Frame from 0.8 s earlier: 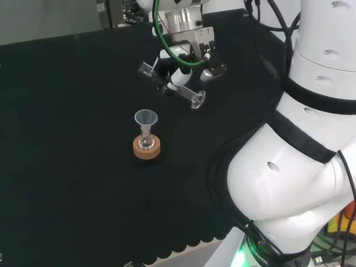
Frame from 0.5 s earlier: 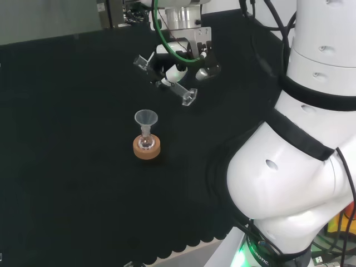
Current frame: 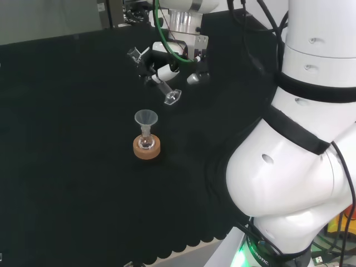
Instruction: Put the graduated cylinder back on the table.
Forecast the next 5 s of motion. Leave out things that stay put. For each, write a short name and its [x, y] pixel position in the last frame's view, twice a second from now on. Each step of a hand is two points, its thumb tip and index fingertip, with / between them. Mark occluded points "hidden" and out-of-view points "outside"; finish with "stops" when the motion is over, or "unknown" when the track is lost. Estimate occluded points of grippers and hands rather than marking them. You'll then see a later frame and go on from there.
clear graduated cylinder: [154, 76] [148, 73] [143, 73] [142, 76] [142, 76] [143, 77] [144, 77] [145, 79] [147, 80] stops
five-fingered robot hand: [147, 81]/[140, 71] [141, 78]/[135, 68] [137, 78]/[131, 68] [136, 81]/[130, 71] [137, 80]/[132, 70] [138, 81]/[133, 71] [138, 82]/[134, 72] [139, 84]/[135, 74] [141, 83]/[135, 72] [144, 77]/[138, 64] [148, 71]/[142, 55]

